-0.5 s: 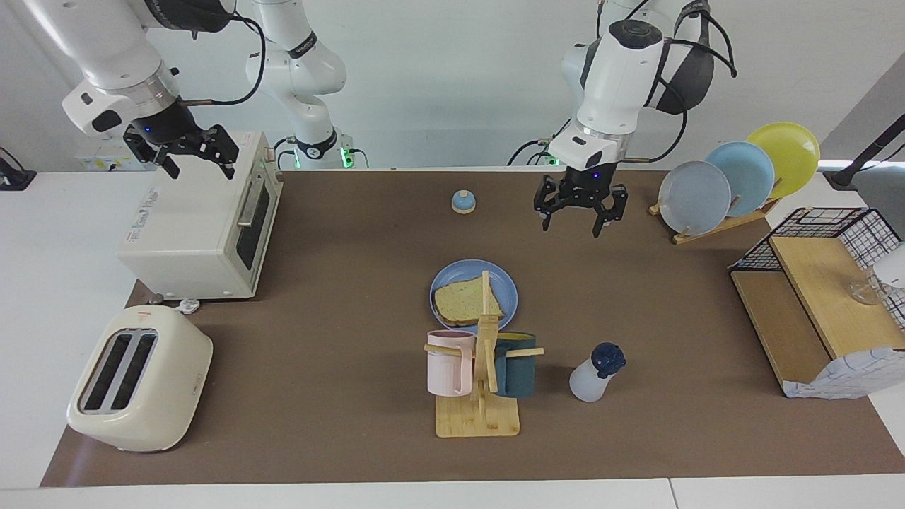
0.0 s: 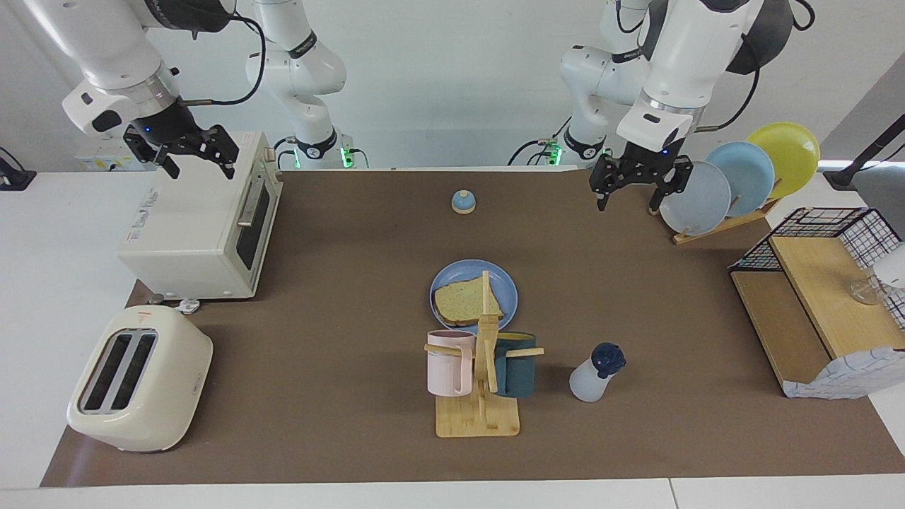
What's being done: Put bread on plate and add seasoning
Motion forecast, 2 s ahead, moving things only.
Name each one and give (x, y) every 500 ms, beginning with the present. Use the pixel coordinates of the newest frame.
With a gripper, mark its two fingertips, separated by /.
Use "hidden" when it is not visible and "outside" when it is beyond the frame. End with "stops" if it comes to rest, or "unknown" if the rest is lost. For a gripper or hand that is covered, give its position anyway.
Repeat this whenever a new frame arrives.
robot's left gripper: (605, 207)/(653, 207) (660, 193)/(709, 194) (670, 171)/(722, 172) (665, 174)/(716, 176) (657, 176)/(707, 179)

